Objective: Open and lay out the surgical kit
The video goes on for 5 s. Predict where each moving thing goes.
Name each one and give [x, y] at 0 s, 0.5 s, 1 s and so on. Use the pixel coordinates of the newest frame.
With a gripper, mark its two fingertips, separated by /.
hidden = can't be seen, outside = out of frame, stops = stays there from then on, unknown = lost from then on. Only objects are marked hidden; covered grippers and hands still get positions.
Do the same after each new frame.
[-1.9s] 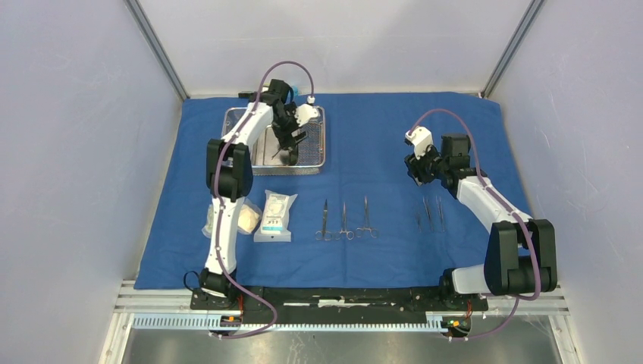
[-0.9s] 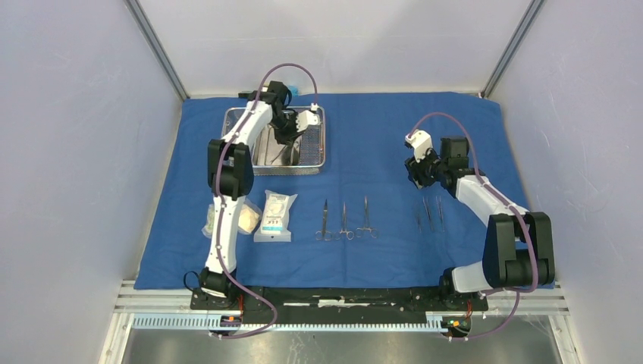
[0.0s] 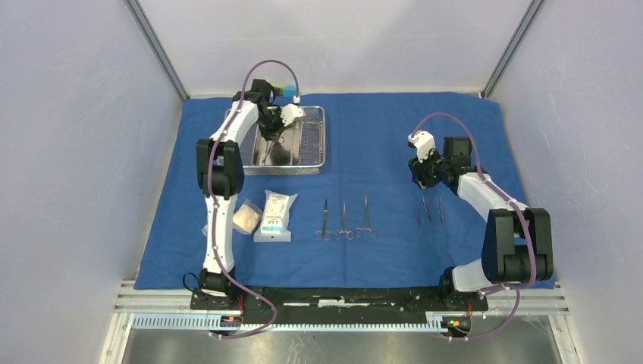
robot's left gripper: [277, 140]/[277, 140] [264, 131]/[271, 136] [262, 131]/[275, 137] [262, 142]/[278, 145] [257, 147]/[274, 152] [255, 161]/[271, 168] [259, 162]/[265, 164] [261, 153]/[261, 153] [261, 149]/[261, 149] [258, 144]/[263, 146] [253, 154]/[263, 158]

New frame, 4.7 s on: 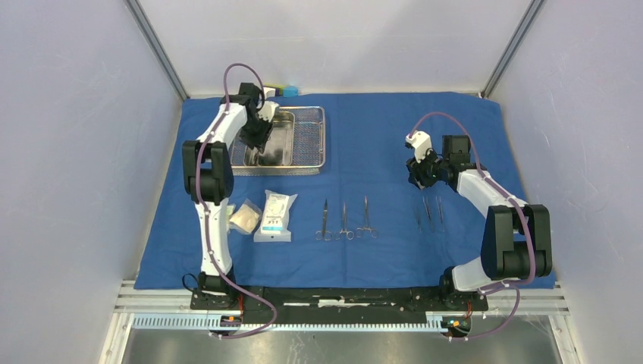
robot's left gripper: [255, 149]/[263, 152] [256, 157]/[261, 159] [258, 159]/[258, 159] [265, 156]/[265, 156] [264, 146]/[269, 147] [264, 143]/[273, 145] [268, 142]/[268, 142] [266, 146]/[266, 146] [260, 152]/[269, 155] [258, 156]/[268, 161] [258, 163]/[264, 166]

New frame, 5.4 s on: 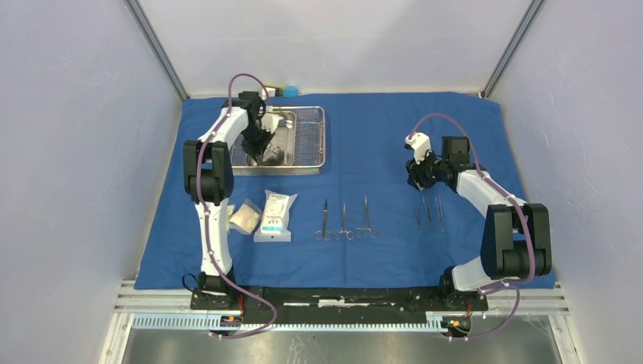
steel ring-handled forceps: [270, 154] [272, 154] [274, 156] [284, 155] [308, 149] [335, 173] [339, 175] [341, 174] [345, 172] [349, 170] [365, 153]
robot's left gripper: [261, 163]/[261, 163] [263, 153]/[263, 153] [266, 149]/[266, 149] [270, 142]/[270, 142] [298, 159]/[298, 159] [326, 179]/[326, 179] [329, 180]/[329, 180] [333, 180]/[333, 180] [334, 177]/[334, 177] [334, 174]/[335, 178] [319, 146]/[333, 153]
robot's right gripper: [408, 181]/[416, 174] [411, 181]/[418, 173] [402, 178]/[410, 170] [369, 148]/[376, 140] [349, 143]/[358, 134] [345, 161]/[354, 154] [349, 167]/[357, 163] [348, 170]/[353, 168] [349, 172]/[350, 171] [351, 171]/[351, 171] [374, 153]/[374, 153]

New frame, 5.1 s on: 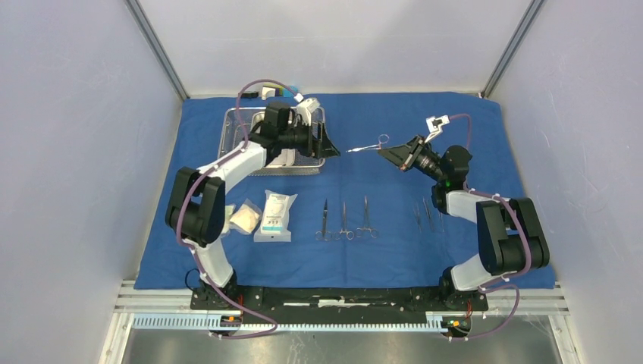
steel ring-handled forceps: [371, 147] [373, 144] [373, 144] [374, 145] [374, 145] [374, 144] [373, 148] [370, 162] [364, 180] [366, 187] [368, 194]
robot's left gripper: [328, 150]/[340, 153] [348, 144]/[353, 142] [360, 149]/[361, 147] [361, 150]/[361, 149] [361, 150]/[361, 150] [361, 148]/[361, 148] [360, 150]/[360, 150] [357, 160]/[357, 160] [346, 182]/[346, 182] [353, 188]/[353, 188] [358, 189]/[358, 189]
robot's right gripper: [378, 150]/[378, 150] [380, 147]/[380, 147] [380, 147]/[380, 147] [380, 147]/[380, 147] [380, 148]/[380, 148] [380, 148]/[380, 148] [379, 149]/[379, 149] [381, 157]/[389, 153] [380, 159]/[393, 143] [366, 187]/[375, 167] [362, 195]/[367, 181]

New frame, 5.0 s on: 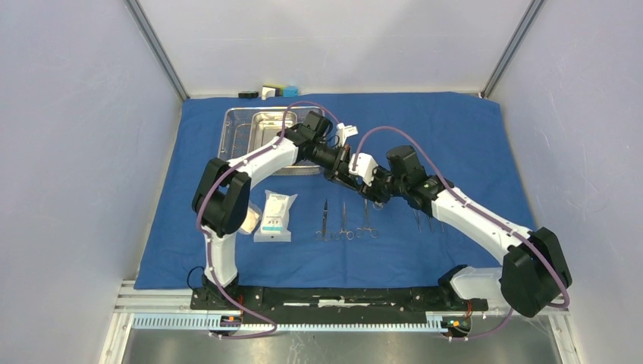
steel ring-handled forceps: [368, 194] [368, 195] [368, 194] [378, 196] [394, 206] [394, 217] [392, 218] stops
robot's left gripper: [359, 189]/[359, 189] [359, 190]/[359, 190] [359, 189]/[359, 189] [335, 169]/[345, 168] [319, 146]/[333, 146] [314, 150]/[328, 151] stops
robot's right gripper: [361, 195]/[366, 181] [362, 193]/[365, 185] [363, 190]/[364, 188] [372, 193]/[373, 192] [387, 205]/[389, 205] [388, 214]/[389, 214] [387, 215]/[389, 215] [387, 215]/[388, 215] [385, 214]/[389, 214] [387, 212]/[392, 211] [388, 193]/[396, 189]

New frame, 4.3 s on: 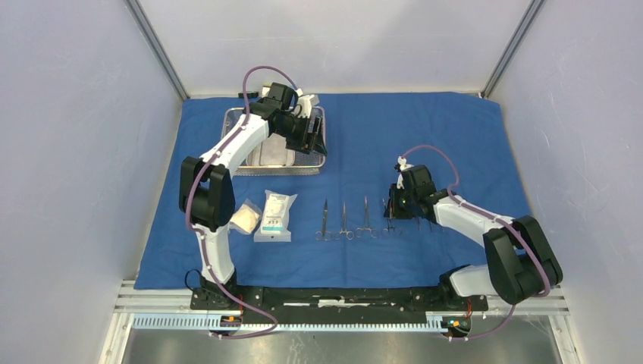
robot's left gripper: [311, 152]/[326, 154] [311, 152]/[326, 154] [304, 142]/[321, 145] [300, 143]/[318, 146] [301, 145]/[318, 148] [301, 146]/[319, 149] [302, 147]/[319, 150] [293, 142]/[313, 146] [258, 122]/[281, 122] [257, 117]/[279, 121] [270, 120]/[290, 119]
robot's right gripper: [385, 214]/[390, 214] [387, 199]/[395, 197] [387, 195]/[392, 189] [382, 204]/[385, 198] [383, 205]/[386, 200] [384, 205]/[387, 200] [383, 204]/[386, 199] [387, 188]/[392, 182] [419, 159]/[442, 147] [437, 162]/[465, 152] [431, 167]/[457, 156]

